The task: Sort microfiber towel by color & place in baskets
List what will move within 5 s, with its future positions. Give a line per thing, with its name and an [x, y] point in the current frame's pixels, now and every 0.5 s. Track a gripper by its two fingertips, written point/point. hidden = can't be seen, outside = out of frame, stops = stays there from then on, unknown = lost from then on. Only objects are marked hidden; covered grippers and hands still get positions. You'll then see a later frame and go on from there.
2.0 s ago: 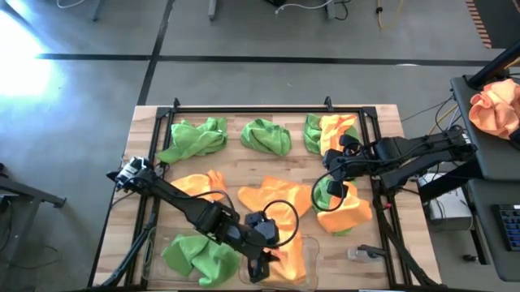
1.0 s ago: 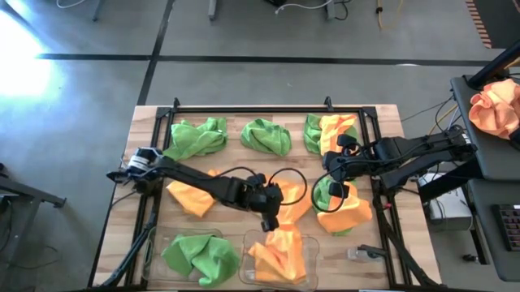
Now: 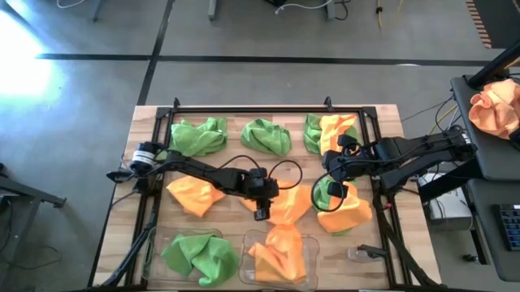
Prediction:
orange microfiber towel: [278, 200] [278, 200] [279, 200] [279, 200] [286, 200] [286, 211] [287, 238] [283, 245] [285, 250] [282, 251] [280, 251]
robot's left gripper: [273, 194]/[273, 202] [276, 200]/[276, 207] [278, 201]/[278, 205] [276, 201]/[276, 202] [286, 193]/[286, 193] [294, 210]/[294, 210] [275, 244]/[275, 244] [277, 260]/[277, 260] [282, 263]/[282, 266] [264, 241]/[264, 252] [249, 211]/[251, 221]

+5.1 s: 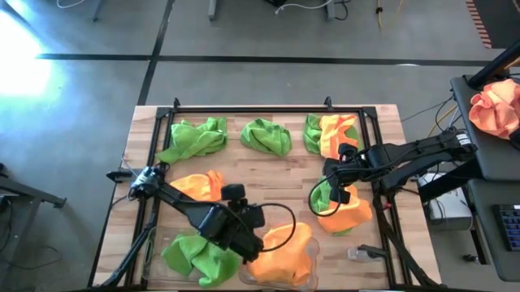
orange microfiber towel: [198, 191] [198, 191] [198, 191] [198, 191] [199, 192] [199, 192] [200, 192] [204, 192] [212, 191] [236, 188] [263, 203]
robot's left gripper: [249, 205]/[251, 214] [256, 177]/[258, 186] [239, 163]/[241, 171] [208, 164]/[211, 171] [198, 174]/[201, 181] [201, 186]/[203, 193] [201, 193]/[204, 198] [204, 192]/[207, 198] [209, 193]/[210, 194] [234, 186]/[234, 186] [268, 204]/[268, 205]
robot's right gripper: [330, 176]/[330, 175] [328, 176]/[328, 175] [327, 176]/[327, 175] [320, 176]/[320, 175] stops

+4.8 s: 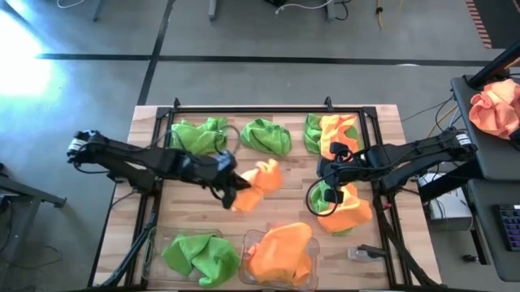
orange microfiber towel: [255, 185] [274, 231] [279, 257] stops
robot's left gripper: [251, 186]/[251, 186] [272, 230]/[272, 230] [279, 245]/[279, 245] [275, 244]/[278, 253] [266, 202]/[270, 211] [251, 168]/[255, 177] [224, 160]/[228, 168] [214, 159]/[218, 167] [205, 162]/[209, 170] [197, 148]/[202, 154] [192, 141]/[198, 146]
robot's right gripper: [320, 174]/[320, 174] [321, 175]/[321, 175] [321, 176]/[321, 175] [321, 176]/[321, 175] [321, 176]/[321, 175] [315, 176]/[315, 175] [315, 171]/[315, 170] [308, 171]/[308, 170] stops

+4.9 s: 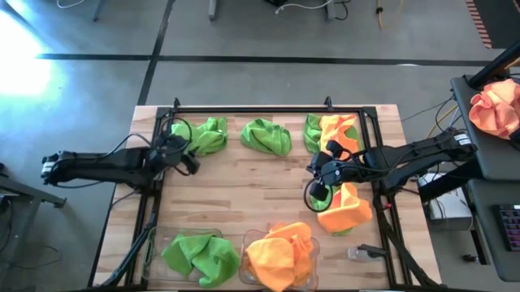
green microfiber towel: [197, 137] [197, 137] [198, 137] [203, 137] [207, 136] [208, 136] [207, 136] [213, 143] [218, 172] [218, 206] [205, 237]
robot's left gripper: [193, 141]/[199, 146] [190, 140]/[197, 143] [193, 144]/[200, 148] [200, 147]/[207, 150] [206, 144]/[210, 147] [205, 144]/[205, 144] [206, 135]/[206, 135] [205, 135]/[205, 135] [199, 162]/[199, 162] [207, 204]/[207, 204] [186, 228]/[186, 228]
robot's right gripper: [307, 169]/[307, 168] [310, 168]/[310, 168] [310, 168]/[310, 167] [310, 168]/[310, 167] [309, 168]/[310, 167] [309, 167]/[309, 167] [309, 165]/[309, 164] [309, 165]/[309, 164] [313, 168]/[314, 167] [318, 175]/[318, 175] [316, 175]/[316, 174]

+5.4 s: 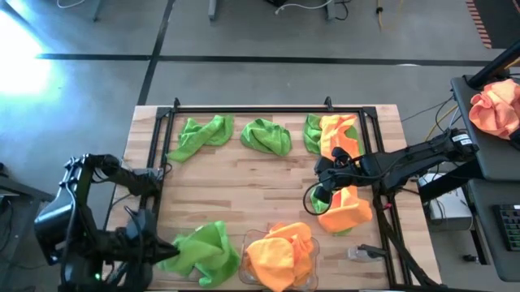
robot's left gripper: [179, 251]/[179, 251] [175, 256]/[175, 256] [175, 250]/[177, 253] [185, 238]/[189, 246] [180, 237]/[185, 243] [198, 205]/[203, 212] [184, 171]/[188, 177] [177, 152]/[180, 157] [167, 134]/[170, 137] [166, 132]/[170, 136] [175, 142]/[180, 147]

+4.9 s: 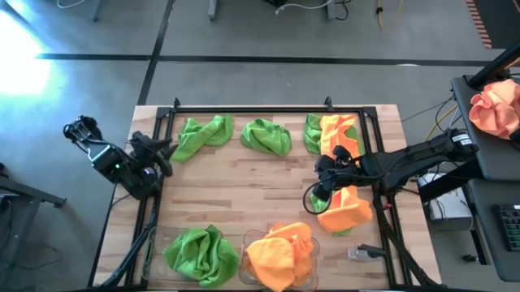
robot's left gripper: [174, 140]/[178, 145] [180, 145]/[184, 149] [187, 148]/[189, 153] [199, 140]/[202, 144] [207, 131]/[210, 134] [203, 126]/[206, 129] [204, 129]/[209, 133] [204, 130]/[210, 134] [204, 135]/[210, 140] [206, 134]/[213, 138] [210, 135]/[211, 136]

